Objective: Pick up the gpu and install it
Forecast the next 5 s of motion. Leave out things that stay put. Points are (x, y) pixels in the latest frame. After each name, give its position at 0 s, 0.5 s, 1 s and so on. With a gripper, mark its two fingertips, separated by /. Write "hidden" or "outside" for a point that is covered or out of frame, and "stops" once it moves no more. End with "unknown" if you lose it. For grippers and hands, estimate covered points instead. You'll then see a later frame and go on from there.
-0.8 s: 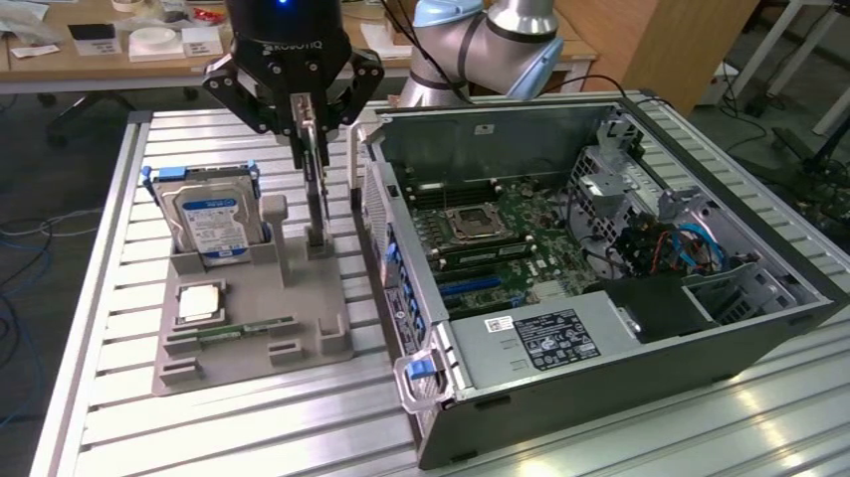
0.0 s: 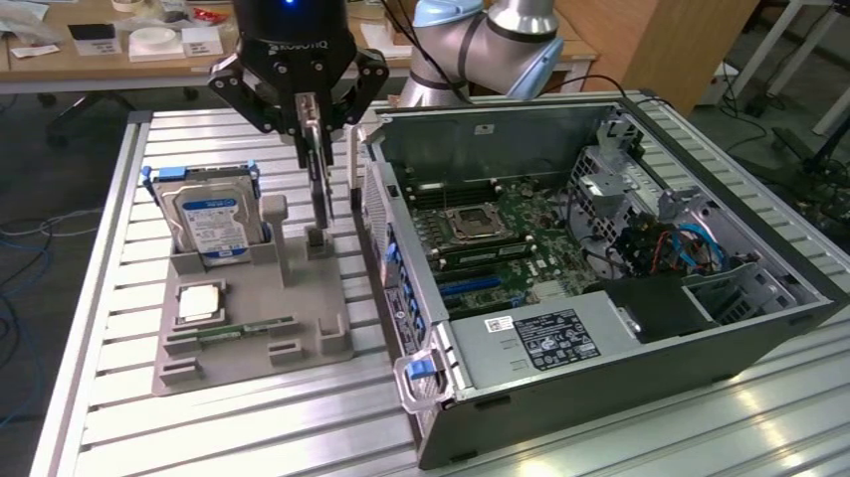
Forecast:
graphics card: (317, 163) (327, 161) (337, 160) (347, 158) (357, 156) (369, 156) (381, 156) (393, 156) (404, 156) (413, 155) (422, 155)
gripper: (325, 160)/(306, 162) (336, 159)/(317, 161) (345, 159)/(326, 160) (353, 158)/(334, 160) (361, 157)/(343, 159) (372, 156)/(354, 158) (383, 155)/(365, 156) (395, 154)/(377, 155) (405, 152)/(388, 154) (415, 152)/(398, 153) (422, 151)/(405, 152)

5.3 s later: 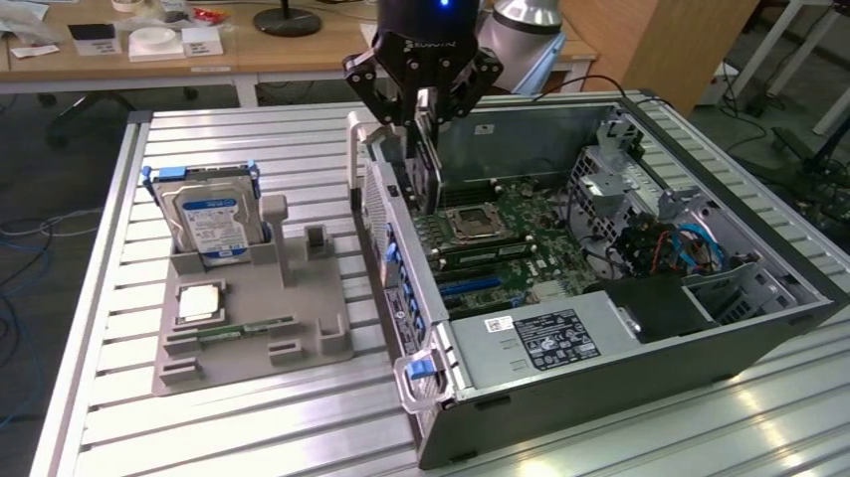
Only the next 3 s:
graphics card: (426, 155) (431, 154) (435, 154) (440, 154) (443, 154) (447, 153) (450, 152)
gripper: (426, 150)/(409, 152) (430, 150)/(413, 152) (434, 150)/(417, 151) (438, 149)/(421, 151) (441, 149)/(425, 151) (445, 149)/(428, 150) (448, 148)/(432, 150)

